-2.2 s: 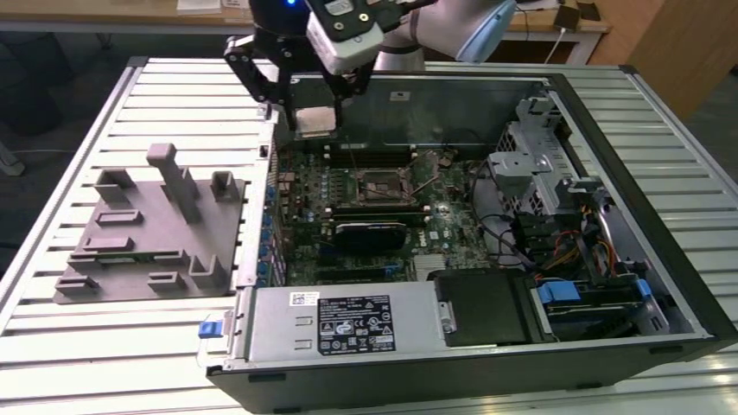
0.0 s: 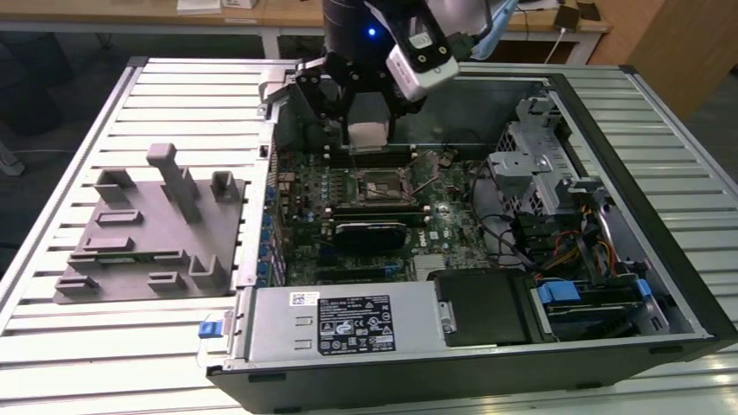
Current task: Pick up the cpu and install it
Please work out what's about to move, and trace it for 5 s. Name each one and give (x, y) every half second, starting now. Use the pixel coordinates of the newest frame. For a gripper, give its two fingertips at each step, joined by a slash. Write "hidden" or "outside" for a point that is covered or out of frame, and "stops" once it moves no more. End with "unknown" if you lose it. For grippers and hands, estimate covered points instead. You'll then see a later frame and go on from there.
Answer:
silver CPU chip: (368, 136) (372, 141) (376, 145) (380, 150) (384, 154) stops
gripper: (386, 146)/(349, 148) (392, 151)/(356, 153) (394, 156)/(359, 158) (399, 161)/(364, 163) stops

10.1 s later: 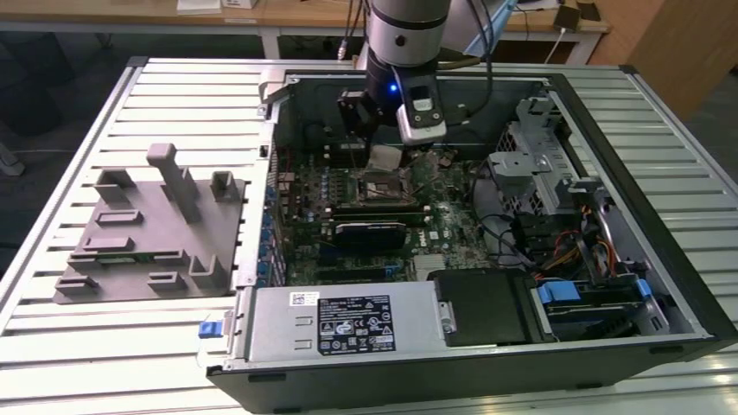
gripper: (400, 169)/(371, 162) (400, 170)/(372, 161) (401, 171)/(373, 160) (401, 172)/(375, 159) (401, 173)/(376, 159) (401, 174)/(378, 158) (401, 175)/(379, 158) (401, 176)/(381, 158) stops

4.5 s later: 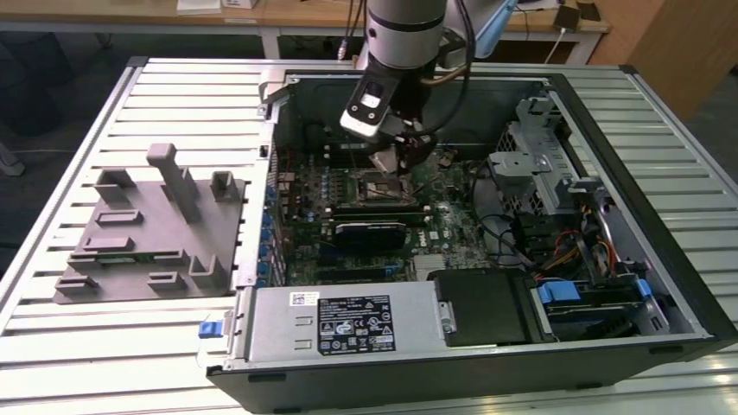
gripper: (400, 178)/(385, 158) (399, 179)/(386, 158) (399, 180)/(388, 159) (398, 181)/(390, 159) (397, 183)/(391, 160) (396, 184)/(393, 161) (396, 184)/(393, 162) (396, 185)/(393, 162) (396, 187)/(392, 165) stops

